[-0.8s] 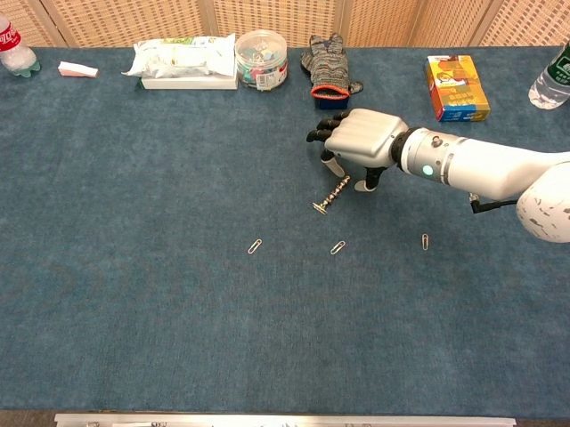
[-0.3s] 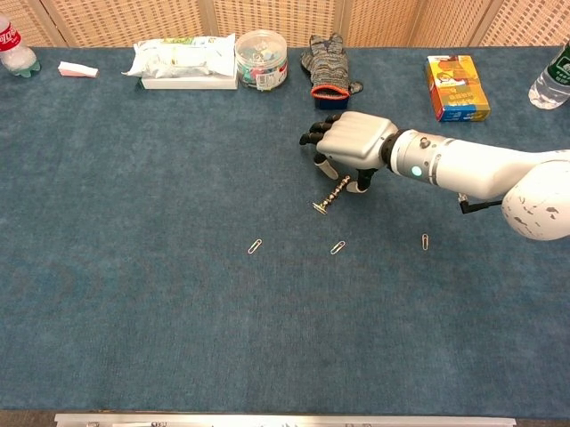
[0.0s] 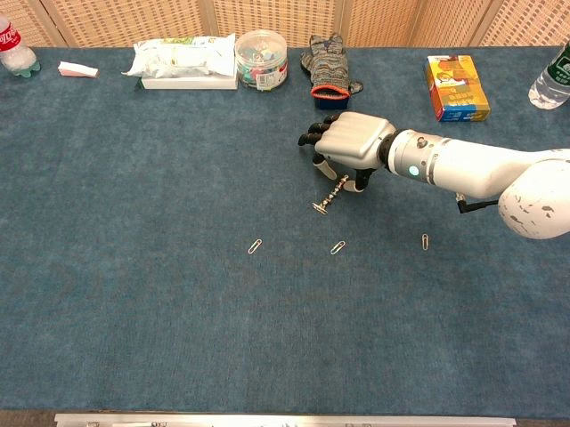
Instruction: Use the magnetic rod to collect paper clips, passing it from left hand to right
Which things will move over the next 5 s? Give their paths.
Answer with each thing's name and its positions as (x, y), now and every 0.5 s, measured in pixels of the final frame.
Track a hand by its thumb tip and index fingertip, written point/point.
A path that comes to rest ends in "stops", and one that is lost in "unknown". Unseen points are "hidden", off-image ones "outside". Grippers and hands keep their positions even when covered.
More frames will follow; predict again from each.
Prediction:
beaded metal magnetic rod: (333, 194) (333, 194) (331, 193) (336, 190) (344, 193) (348, 212) (346, 221) (345, 219) (347, 209) (363, 185) (388, 150)
silver paper clip: (338, 247) (338, 247) (338, 247) (338, 247) (338, 247) (338, 247) (337, 248) (336, 249) (338, 239) (351, 215) (371, 179)
silver five-fingered robot hand: (346, 186)/(334, 178) (346, 187)/(336, 180) (343, 184)/(336, 179) (346, 178)/(338, 173) (351, 180)/(342, 175) (354, 197)/(345, 193) (352, 206)/(343, 202) (350, 205)/(341, 201) (353, 194)/(344, 190) (372, 171)/(363, 165) (398, 138)/(389, 131)

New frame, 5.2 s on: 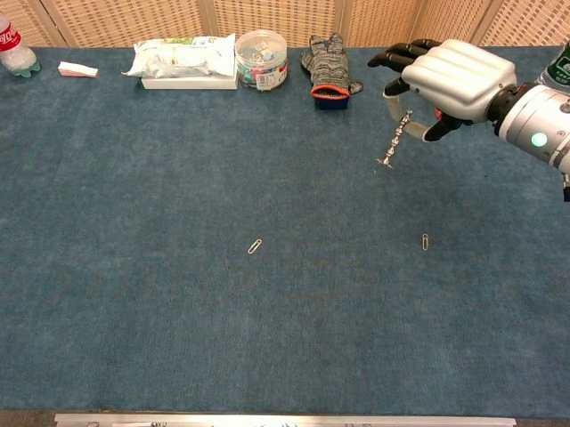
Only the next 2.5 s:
beaded metal magnetic rod: (396, 139) (396, 138) (398, 157) stops
silver paper clip: (378, 166) (379, 163) (378, 178) stops
silver five-fingered robot hand: (407, 127)/(398, 119) (418, 117)/(402, 93) (474, 115)/(448, 52) (541, 106)/(525, 25) outside outside

